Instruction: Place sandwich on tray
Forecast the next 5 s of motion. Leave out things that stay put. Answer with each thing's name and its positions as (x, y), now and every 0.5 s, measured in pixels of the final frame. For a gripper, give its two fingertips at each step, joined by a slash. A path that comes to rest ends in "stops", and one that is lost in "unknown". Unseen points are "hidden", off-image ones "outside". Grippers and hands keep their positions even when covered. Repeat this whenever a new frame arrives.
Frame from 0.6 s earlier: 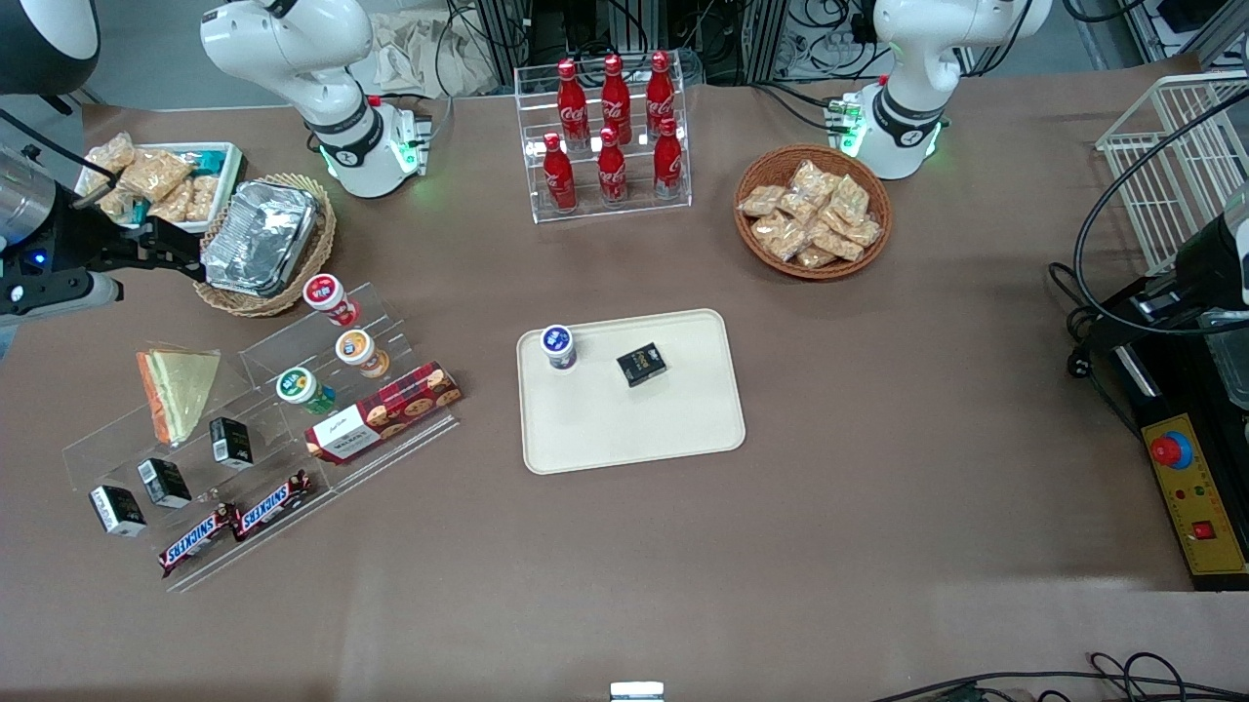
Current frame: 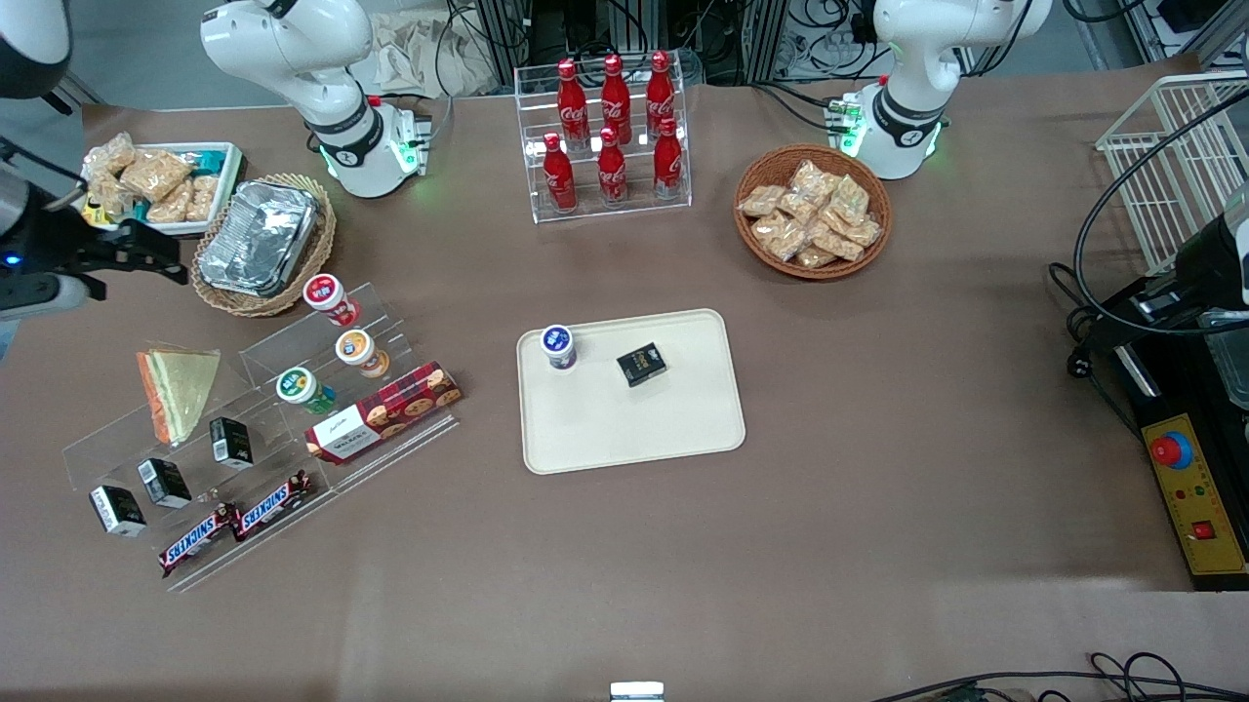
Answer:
wrapped triangular sandwich: (178, 390) (178, 390) (178, 390) (178, 390) (178, 390) (178, 390) (178, 390) (178, 389) (197, 372) (253, 328) (313, 324)
gripper: (111, 292)/(185, 278) (45, 299)/(118, 292) (59, 326)/(130, 321) (76, 353)/(143, 346) (96, 360)/(159, 355) (132, 361)/(188, 358) (151, 370)/(203, 367) (171, 378)/(196, 377) (155, 367)/(181, 358) (222, 312)/(235, 300) (294, 296)/(306, 284)

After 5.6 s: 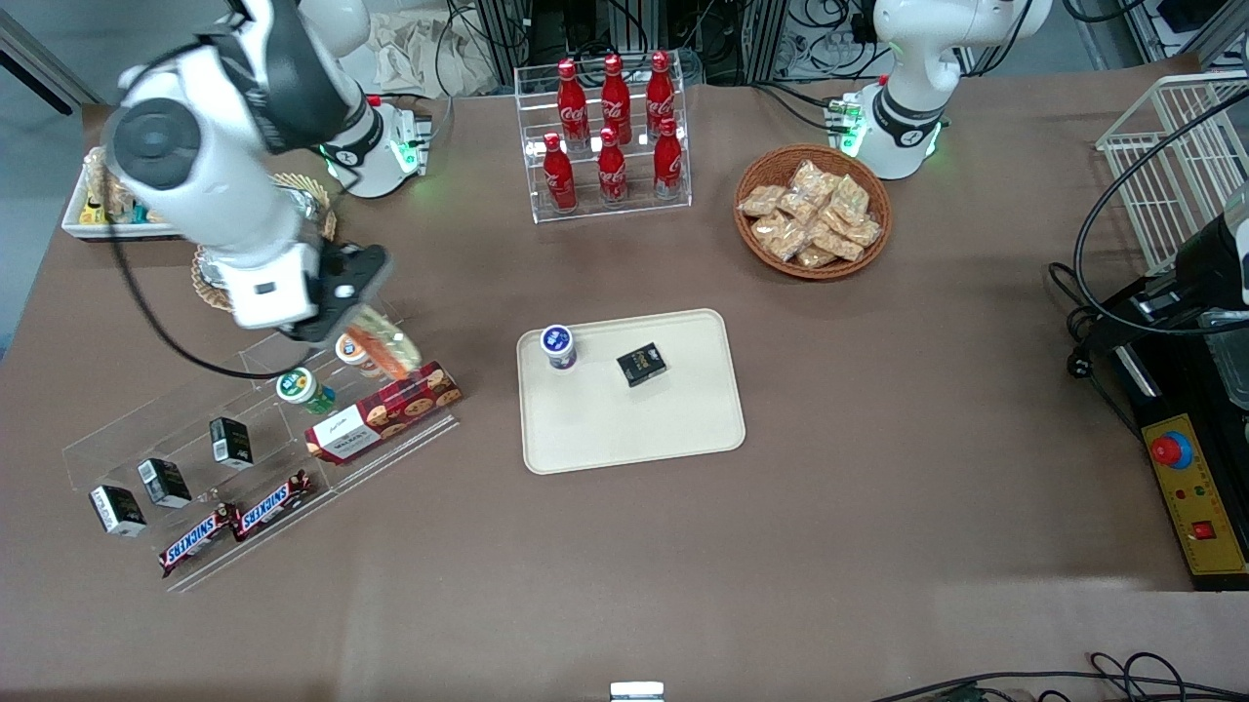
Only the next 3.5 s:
wrapped triangular sandwich: (381, 343) (513, 372) (612, 398) (642, 415) (642, 429) (637, 438) stops
gripper: (348, 325)/(359, 311) (483, 358)/(490, 345) (593, 397)/(596, 386) (626, 415)/(626, 405) (625, 437)/(622, 428) (624, 451)/(618, 424) (620, 450)/(611, 407) (490, 453)/(512, 396)

